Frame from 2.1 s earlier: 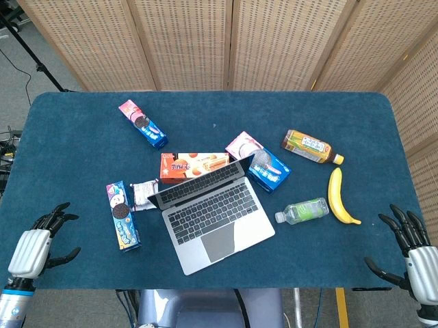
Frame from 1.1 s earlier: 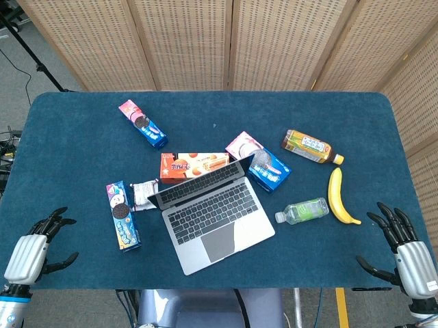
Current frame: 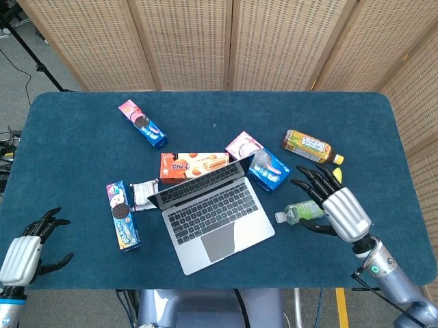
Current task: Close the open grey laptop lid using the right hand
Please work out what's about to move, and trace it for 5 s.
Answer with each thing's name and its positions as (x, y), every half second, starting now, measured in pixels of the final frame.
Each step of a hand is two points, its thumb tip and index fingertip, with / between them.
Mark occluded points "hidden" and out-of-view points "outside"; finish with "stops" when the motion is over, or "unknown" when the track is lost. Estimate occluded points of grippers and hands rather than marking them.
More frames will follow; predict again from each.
grey laptop: (214, 215) (214, 215) (214, 215) (214, 215) (214, 216) (214, 217) (215, 219) (217, 221) (218, 224) stops
left robot hand: (72, 254)/(70, 222) (72, 255)/(70, 223) (73, 256)/(71, 224) (74, 258)/(72, 226) (75, 259)/(74, 226) (76, 259)/(76, 227) (78, 260)/(77, 228) (79, 260)/(79, 228) (80, 261)/(81, 229) stops
right robot hand: (300, 221)/(292, 181) (272, 216)/(257, 179) (247, 213)/(228, 176) (227, 208)/(206, 173) (218, 205)/(197, 172) (217, 207)/(197, 177) (221, 207)/(201, 178) (230, 207)/(211, 177) (239, 209)/(221, 181) (245, 215)/(228, 189) (253, 228)/(235, 197)

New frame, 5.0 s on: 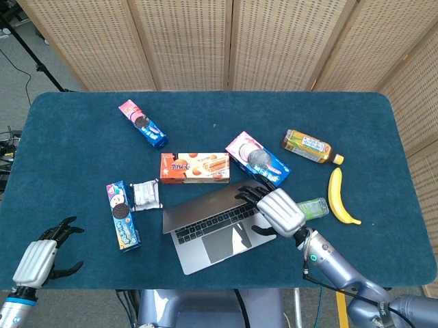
left robot hand: (83, 262)/(83, 231) (83, 262)/(84, 231) (84, 264)/(86, 233) (84, 265)/(86, 233) (84, 267)/(87, 235) (82, 271)/(85, 239) (79, 277)/(82, 244) (76, 279)/(80, 246) stops
right robot hand: (253, 228)/(235, 197) (259, 232)/(242, 200) (267, 237)/(251, 205) (272, 241)/(258, 209) (275, 247)/(261, 213) (273, 253)/(259, 218) (270, 258)/(255, 223) (268, 262)/(255, 228) (266, 268)/(255, 234) (263, 274)/(253, 240) (261, 278)/(250, 244)

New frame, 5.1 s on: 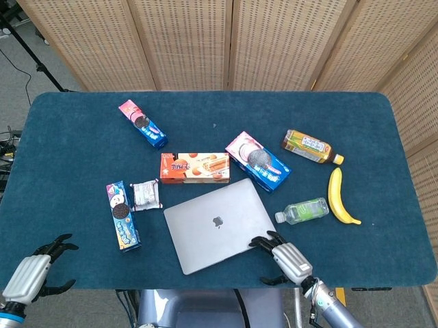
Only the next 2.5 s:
left robot hand: (75, 281)/(78, 248) (75, 281)/(78, 248) (75, 277)/(77, 245) (73, 271)/(74, 238) (69, 254)/(64, 222) (68, 244)/(58, 212)
right robot hand: (261, 279)/(249, 245) (260, 282)/(249, 248) (258, 273)/(245, 238) (263, 261)/(250, 224) (306, 252)/(307, 210) (369, 251)/(391, 215)

